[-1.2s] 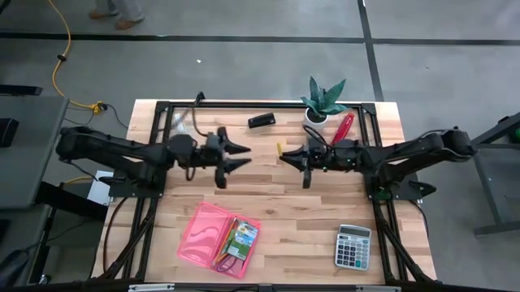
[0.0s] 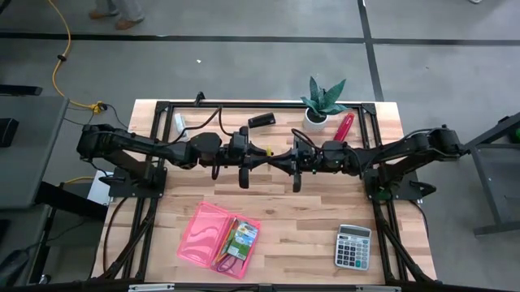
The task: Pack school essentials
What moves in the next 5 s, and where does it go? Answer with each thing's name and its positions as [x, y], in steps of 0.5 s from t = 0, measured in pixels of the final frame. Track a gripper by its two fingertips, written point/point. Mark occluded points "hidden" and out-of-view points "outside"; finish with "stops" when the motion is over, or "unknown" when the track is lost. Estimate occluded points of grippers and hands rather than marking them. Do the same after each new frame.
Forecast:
yellow pencil: [269, 158] [250, 159] [232, 160] [228, 180] [228, 205] [228, 230] [227, 240] stops
robot's left gripper: [274, 155]/[274, 157] [255, 146]/[255, 147] [232, 155]/[232, 156] [232, 159]/[233, 160] [226, 215]/[227, 215] [229, 233]/[230, 233] [230, 237]/[232, 238] [230, 227]/[234, 232] [224, 153]/[226, 162] [201, 132]/[201, 132] [205, 138]/[205, 138]
robot's right gripper: [268, 161]/[268, 161] [283, 159]/[285, 150] [295, 151]/[298, 141] stops

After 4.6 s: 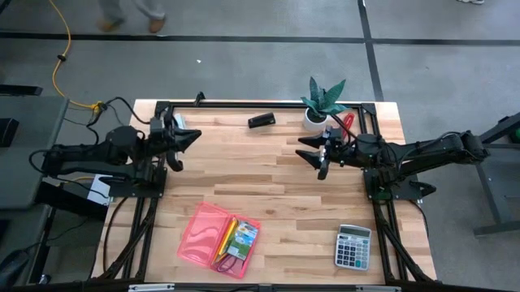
robot's left gripper: [202, 132]/[202, 132] [206, 142]/[206, 142] [204, 155]/[204, 155] [204, 161]/[204, 161] stops
robot's right gripper: [295, 151]/[298, 140] [296, 150]/[298, 140] [296, 147]/[299, 138] [304, 147]/[306, 141] [332, 153]/[332, 152] [330, 163]/[330, 163] [327, 172]/[327, 172] stops

